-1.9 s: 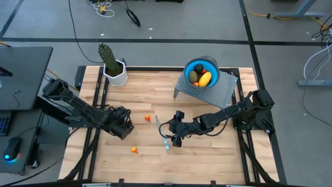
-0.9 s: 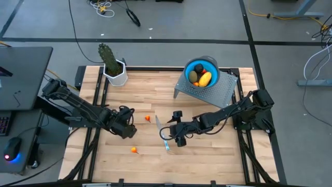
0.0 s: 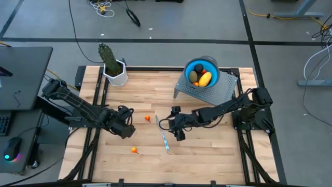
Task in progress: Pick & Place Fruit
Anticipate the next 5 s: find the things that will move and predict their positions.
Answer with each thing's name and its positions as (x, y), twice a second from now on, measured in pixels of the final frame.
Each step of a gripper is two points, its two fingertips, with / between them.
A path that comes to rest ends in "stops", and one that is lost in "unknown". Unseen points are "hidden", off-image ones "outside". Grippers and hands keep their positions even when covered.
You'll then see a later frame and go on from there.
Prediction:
robot's left gripper: (124, 119)/(133, 127) (120, 124)/(130, 132) (121, 125)/(127, 135) (122, 126)/(126, 138) (123, 126)/(125, 138) (122, 127)/(124, 139) (122, 125)/(125, 136) (123, 124)/(126, 136) (122, 124)/(126, 136) (123, 125)/(126, 135) (126, 126)/(131, 134)

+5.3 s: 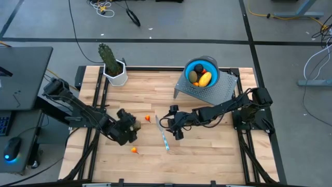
brown kiwi: (135, 125) (142, 106) (148, 113) (158, 108) (168, 109) (172, 109) stops
robot's left gripper: (136, 118)/(141, 128) (142, 99)/(147, 108) (150, 105)/(154, 116) (161, 100)/(164, 110) (172, 102)/(174, 111) (175, 103)/(176, 112) (175, 105)/(176, 114) (175, 106)/(177, 114) (175, 105)/(177, 114) (175, 105)/(176, 114) (173, 103)/(176, 112)
robot's right gripper: (166, 130)/(164, 117) (158, 109)/(163, 97) (154, 121)/(157, 109) (166, 119)/(168, 105) (171, 115)/(175, 101) (170, 112)/(174, 99) (168, 113)/(172, 99) (166, 113)/(170, 100) (164, 114)/(167, 102) stops

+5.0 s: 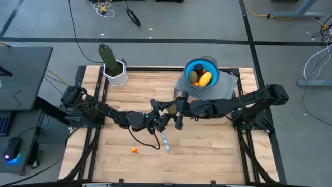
brown kiwi: (172, 109) (173, 105) (180, 100) (191, 93) (202, 74) (207, 68) (211, 69) stops
robot's left gripper: (173, 103)/(176, 112) (170, 101)/(173, 111) (163, 98)/(169, 108) (158, 95)/(165, 105) (162, 92)/(169, 104) (161, 88)/(169, 100) (160, 87)/(168, 98) (156, 86)/(162, 97) (151, 105)/(152, 116) (148, 109)/(150, 120) (146, 111)/(148, 122)
robot's right gripper: (165, 113)/(167, 103) (166, 110)/(169, 100) (173, 106)/(176, 97) (185, 96)/(190, 87) (196, 75)/(203, 67) (200, 68)/(208, 61) (200, 69)/(209, 61) (192, 81)/(198, 71) (181, 108)/(182, 96) (179, 126)/(179, 113) (174, 124)/(176, 112)

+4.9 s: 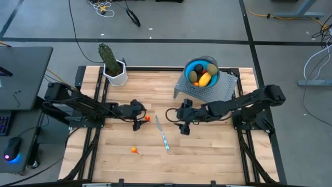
red-orange cherry: (147, 118) (147, 118) (147, 118) (148, 119) (152, 120) (159, 120) (166, 118) (169, 117) (170, 116) (171, 116) (173, 114)
robot's left gripper: (147, 110)/(149, 121) (149, 113)/(150, 123) (148, 113)/(150, 123) (149, 116)/(149, 121) (152, 117)/(152, 122) (159, 118)/(159, 123) (168, 117)/(168, 121) (172, 114)/(172, 118) stops
robot's right gripper: (174, 124)/(176, 112) (174, 125)/(175, 113) (174, 125)/(175, 113) (174, 125)/(176, 113) (170, 129)/(170, 116) (169, 130)/(168, 118) (169, 126)/(169, 114) (168, 120)/(169, 109) (168, 120)/(169, 112) stops

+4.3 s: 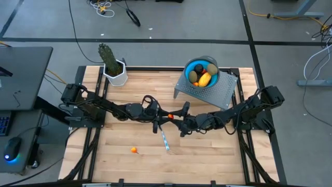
red-orange cherry: (170, 116) (172, 115) (174, 113) (177, 110) (184, 96) (194, 79) (195, 81) stops
robot's left gripper: (172, 114)/(173, 118) (172, 115)/(173, 119) (171, 113)/(172, 119) (168, 112)/(169, 121) (160, 108)/(163, 116) (160, 108)/(163, 116) (160, 108)/(163, 117) (163, 118)/(163, 128) (159, 139)/(156, 150) (140, 146)/(137, 156) (140, 150)/(136, 160)
robot's right gripper: (168, 119)/(169, 113) (169, 118)/(169, 114) (171, 114)/(173, 110) (173, 113)/(174, 109) (181, 97)/(183, 93) (192, 76)/(195, 72) (193, 76)/(198, 69) (188, 97)/(189, 87) (184, 128)/(182, 118) (184, 132)/(182, 122) (185, 132)/(183, 122)

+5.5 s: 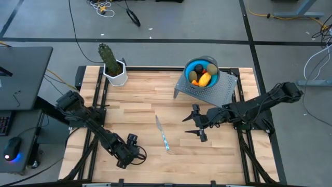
yellow-orange cherry: hidden hidden hidden hidden hidden hidden (163, 123) (167, 119) (171, 116) (172, 117) (173, 118)
robot's left gripper: (137, 149)/(133, 159) (133, 147)/(130, 157) (131, 146)/(129, 156) (129, 145)/(127, 154) (129, 148)/(128, 152) (140, 148)/(139, 152) (159, 123)/(159, 127) (170, 113)/(170, 116) (172, 112)/(171, 115) (174, 114)/(173, 116) (175, 115)/(175, 117)
robot's right gripper: (185, 132)/(183, 122) (185, 132)/(183, 122) (185, 132)/(183, 122) (185, 132)/(183, 122) (185, 132)/(183, 122) (185, 132)/(183, 122) (180, 132)/(179, 122) (174, 126)/(174, 116) (173, 123)/(173, 112) (172, 122)/(172, 112) (170, 121)/(170, 111)

